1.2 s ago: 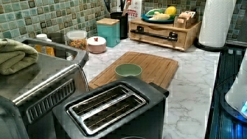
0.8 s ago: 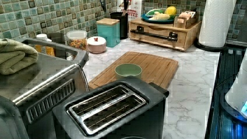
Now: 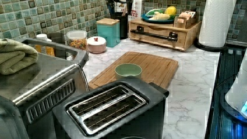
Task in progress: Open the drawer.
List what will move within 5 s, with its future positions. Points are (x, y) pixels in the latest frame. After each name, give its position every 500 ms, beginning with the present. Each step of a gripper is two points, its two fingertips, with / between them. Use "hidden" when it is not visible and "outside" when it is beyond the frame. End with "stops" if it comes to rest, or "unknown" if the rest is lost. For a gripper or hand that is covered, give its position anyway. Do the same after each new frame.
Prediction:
black robot gripper: (113, 18)/(130, 14) (124, 19)/(138, 15) (134, 21)/(146, 16) (141, 23)/(151, 18) (143, 29)/(152, 22) (143, 34)/(151, 27) (144, 36)/(151, 28) (142, 36)/(150, 29) (140, 38)/(148, 30) (144, 45)/(152, 36) (149, 52)/(157, 43)

